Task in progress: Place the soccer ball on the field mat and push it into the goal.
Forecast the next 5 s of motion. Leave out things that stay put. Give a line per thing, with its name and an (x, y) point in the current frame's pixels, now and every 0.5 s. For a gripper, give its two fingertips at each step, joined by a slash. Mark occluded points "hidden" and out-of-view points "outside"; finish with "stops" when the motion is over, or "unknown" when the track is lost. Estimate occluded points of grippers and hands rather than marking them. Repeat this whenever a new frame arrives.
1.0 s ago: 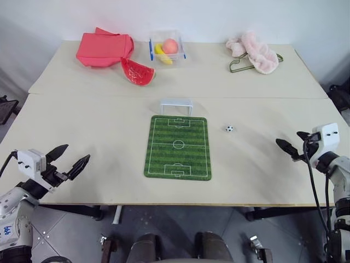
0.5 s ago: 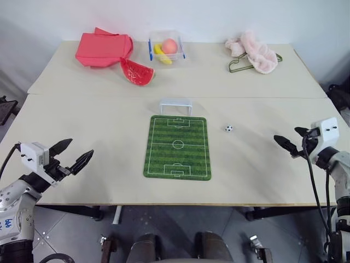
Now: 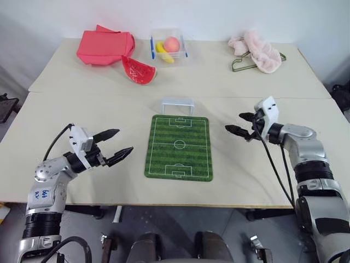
small soccer ball: hidden (228, 128) (219, 131) (183, 151) (176, 170) (174, 168) (174, 166) (174, 166) (174, 166) (168, 131) (166, 101)
left gripper: (120, 130)/(133, 147) (120, 134)/(133, 152) (118, 137)/(131, 155) (119, 150)/(129, 171) (121, 159)/(130, 184) (118, 158)/(126, 182) (116, 155)/(126, 179) (120, 152)/(129, 176) (121, 152)/(130, 176) (120, 149)/(129, 172) (108, 133)/(122, 153)
right gripper: (225, 127)/(239, 115) (222, 134)/(233, 122) (214, 135)/(219, 128) (180, 157)/(180, 147) (174, 175)/(173, 165) (171, 173)/(170, 164) (171, 179)/(168, 161) (166, 167)/(164, 148) (170, 175)/(170, 173) (179, 119)/(179, 116) (206, 111)/(207, 107)

